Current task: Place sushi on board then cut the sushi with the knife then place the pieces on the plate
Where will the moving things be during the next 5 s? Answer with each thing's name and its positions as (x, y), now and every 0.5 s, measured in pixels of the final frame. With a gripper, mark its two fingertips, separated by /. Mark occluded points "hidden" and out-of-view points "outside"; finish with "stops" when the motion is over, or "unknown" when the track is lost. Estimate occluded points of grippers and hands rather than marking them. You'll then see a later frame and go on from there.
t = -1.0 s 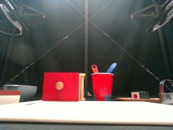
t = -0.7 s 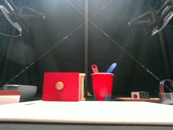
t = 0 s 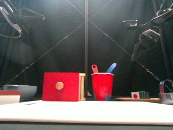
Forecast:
green toy sushi roll: (141, 95) (141, 95) (141, 95) (141, 95) (141, 95) (141, 95) (140, 88) (140, 71) (142, 65) (140, 63) (125, 69)
left gripper: (44, 19)/(44, 17) (47, 23)/(47, 21) (48, 25)/(48, 23) (48, 27)/(48, 26) (48, 30)/(48, 28) (48, 31)/(48, 29) (48, 31)/(48, 29) (48, 32)/(48, 30) (48, 33)/(48, 31) (47, 35)/(47, 33) (47, 35)/(47, 34)
right gripper: (132, 60)/(134, 61) (132, 66)/(136, 66) (137, 78)/(146, 80) (137, 86)/(148, 88) (137, 94)/(150, 96) (138, 96)/(147, 97) (138, 87)/(146, 89) (139, 71)/(144, 73) (143, 64)/(144, 62) (140, 61)/(141, 59) (119, 66)/(131, 65)

